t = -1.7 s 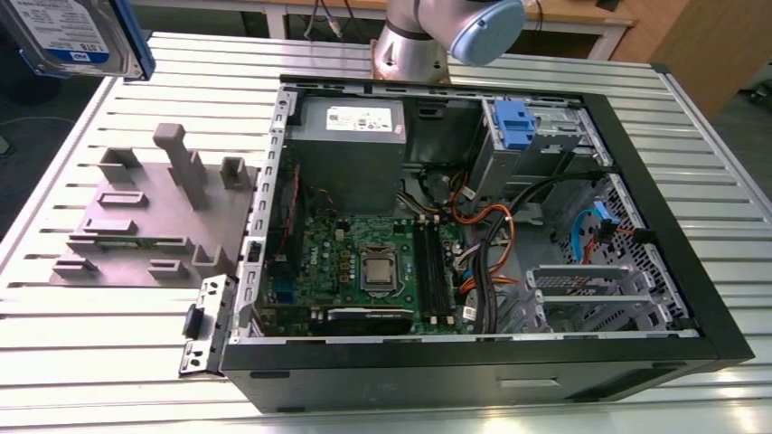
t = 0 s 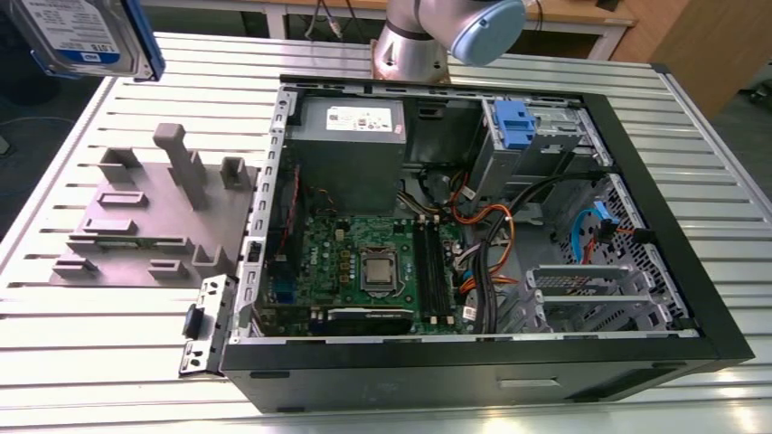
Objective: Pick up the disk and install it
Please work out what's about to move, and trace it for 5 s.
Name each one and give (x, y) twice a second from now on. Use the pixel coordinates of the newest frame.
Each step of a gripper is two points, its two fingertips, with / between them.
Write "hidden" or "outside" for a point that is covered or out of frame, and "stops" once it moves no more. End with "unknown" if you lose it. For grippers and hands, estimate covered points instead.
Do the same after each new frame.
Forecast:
hard disk in blue caddy: (88, 24) (90, 24) (92, 24) (94, 24) (96, 24) (99, 24) (101, 24) (104, 24) (108, 25) (111, 25) (115, 25)

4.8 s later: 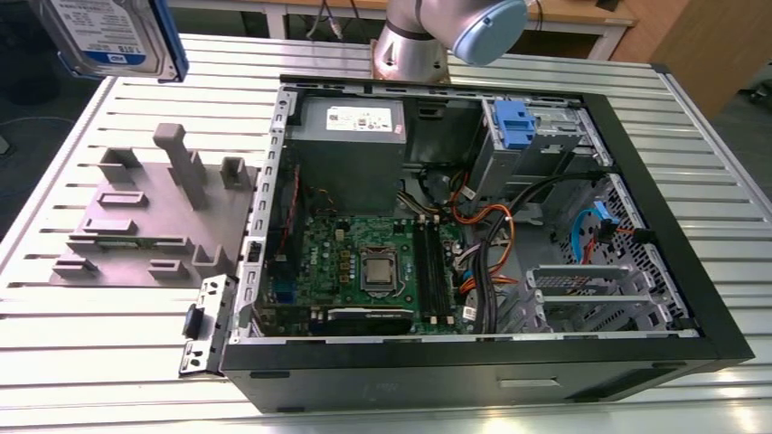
hard disk in blue caddy: (113, 25) (117, 25) (120, 25) (125, 25) (132, 25) (139, 25) (143, 25) (147, 25) (151, 25) (156, 25) (160, 25)

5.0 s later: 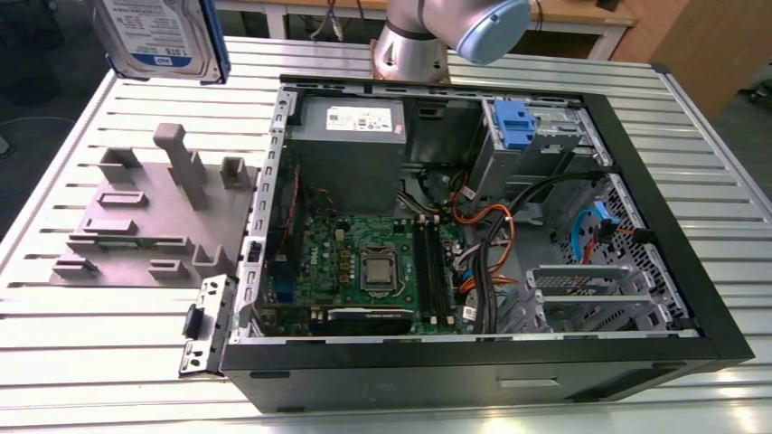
hard disk in blue caddy: (160, 25) (164, 26) (168, 26) (173, 26) (176, 27) (180, 27) (184, 27) (188, 27) (192, 27) (196, 27) (200, 27)

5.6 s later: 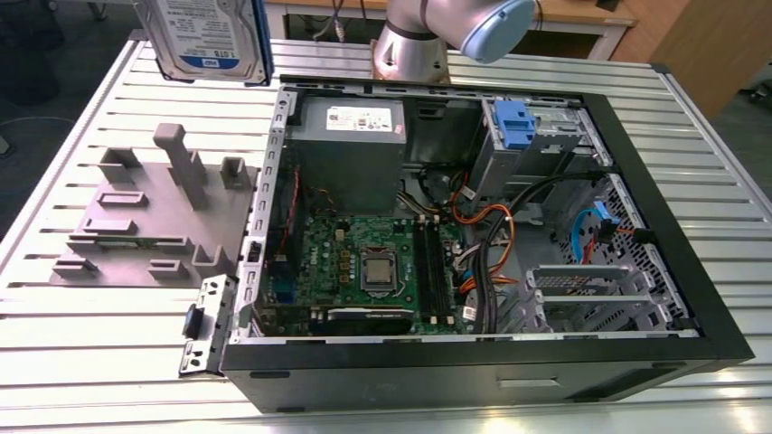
hard disk in blue caddy: (205, 28) (204, 29) (203, 31) (202, 32) (201, 34) (214, 34) (227, 35) (240, 35) (244, 36) (245, 40) (242, 45)

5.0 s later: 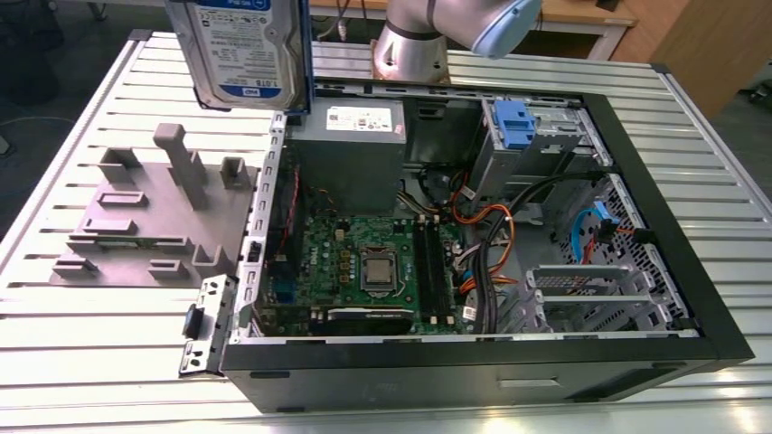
hard disk in blue caddy: (242, 45) (249, 45) (260, 46) (267, 47) (273, 48) (278, 50) (283, 52) (289, 53) (297, 54) (305, 54) (311, 54)
gripper: outside outside outside outside outside/(225, 0) outside/(225, 4) outside/(227, 8) outside/(238, 9) outside/(247, 10) outside/(256, 11) outside/(263, 11)

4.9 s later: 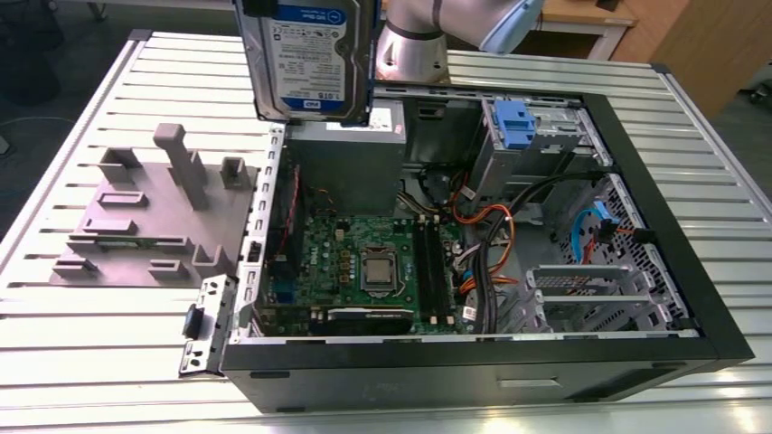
hard disk in blue caddy: (310, 54) (315, 55) (321, 55) (328, 55) (333, 55) (335, 55) (337, 55) (341, 55) (352, 56) (363, 57) (374, 57)
gripper: outside/(261, 11) outside/(268, 11) outside/(273, 12) outside/(281, 12) outside/(289, 13) outside/(291, 13) outside/(291, 13) outside/(296, 13) outside/(307, 14) outside/(319, 15) outside/(331, 16)

